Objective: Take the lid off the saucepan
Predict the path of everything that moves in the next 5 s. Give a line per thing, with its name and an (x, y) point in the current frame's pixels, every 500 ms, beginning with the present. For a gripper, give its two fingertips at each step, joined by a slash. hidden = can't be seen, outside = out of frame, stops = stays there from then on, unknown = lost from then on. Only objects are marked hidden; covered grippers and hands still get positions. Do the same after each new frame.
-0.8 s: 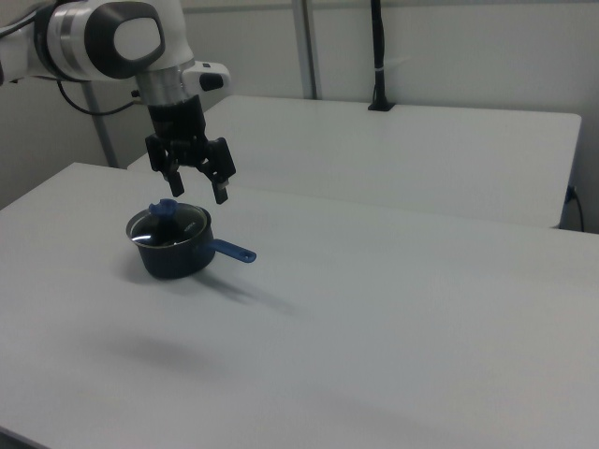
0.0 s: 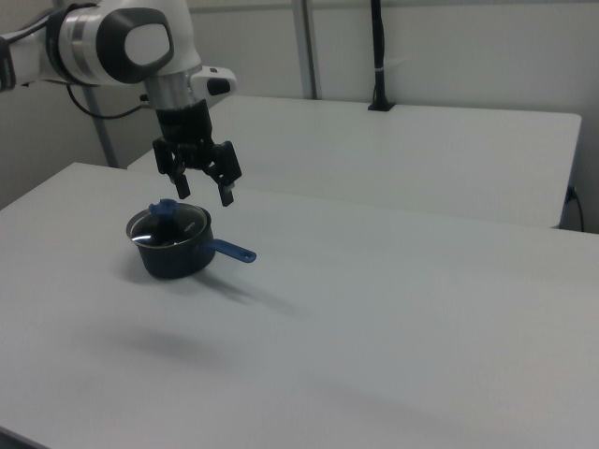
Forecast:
glass lid with blue knob: (168, 224) (168, 224) (168, 224) (169, 224) (171, 225) (177, 225) (183, 249) (190, 285) (196, 318) (200, 321) (202, 324)
robot gripper: (184, 196)/(227, 204) (171, 189)/(204, 200) (163, 191)/(189, 203) (160, 202)/(180, 210) (159, 208)/(176, 215) (162, 208)/(182, 214) (168, 231)/(189, 238) (175, 268)/(197, 274) (181, 299)/(204, 306) (180, 292)/(213, 303) (178, 258)/(218, 269)

